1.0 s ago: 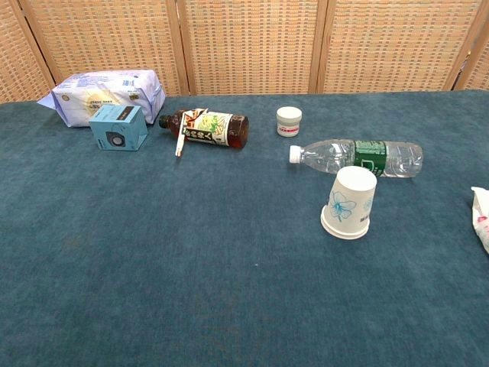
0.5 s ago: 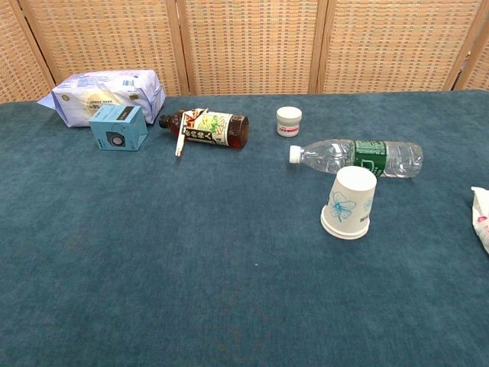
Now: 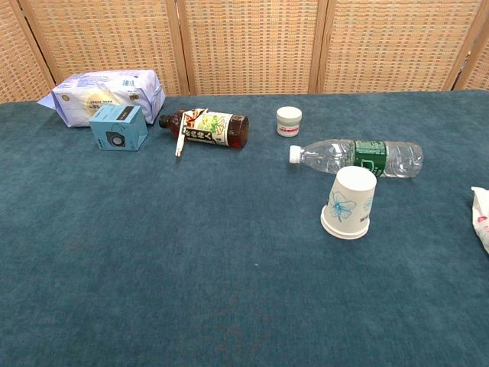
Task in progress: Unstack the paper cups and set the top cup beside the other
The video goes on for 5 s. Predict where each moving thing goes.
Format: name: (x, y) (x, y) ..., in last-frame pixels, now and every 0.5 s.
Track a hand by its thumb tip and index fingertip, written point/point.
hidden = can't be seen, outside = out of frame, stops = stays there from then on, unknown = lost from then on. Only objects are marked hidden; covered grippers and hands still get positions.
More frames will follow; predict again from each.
five-fingered robot hand: outside (487, 149)/(443, 99) (423, 172)/(378, 122) (383, 184)/(343, 137) (372, 189)/(337, 148) (366, 191)/(333, 153) (365, 193)/(334, 155) (366, 196)/(337, 159) (368, 198)/(340, 162) (367, 198)/(340, 163) (366, 200)/(341, 167)

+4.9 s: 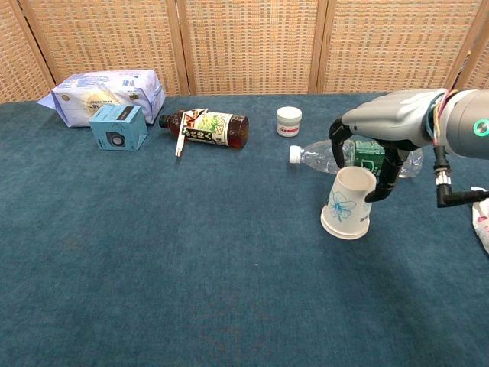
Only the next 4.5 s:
white paper cup with blue flower: (349, 201) (349, 201) (348, 200) (348, 180) (355, 128) (402, 109) (414, 158) (419, 201) (420, 208) (421, 212)
five-fingered robot hand: (366, 200)/(342, 167) (365, 200)/(341, 167) (363, 194)/(343, 167) (361, 174)/(340, 145) (368, 120)/(345, 90) (417, 99)/(395, 72) (432, 150)/(409, 122) (437, 194)/(417, 165) (460, 194)/(422, 142) (474, 194)/(426, 128)

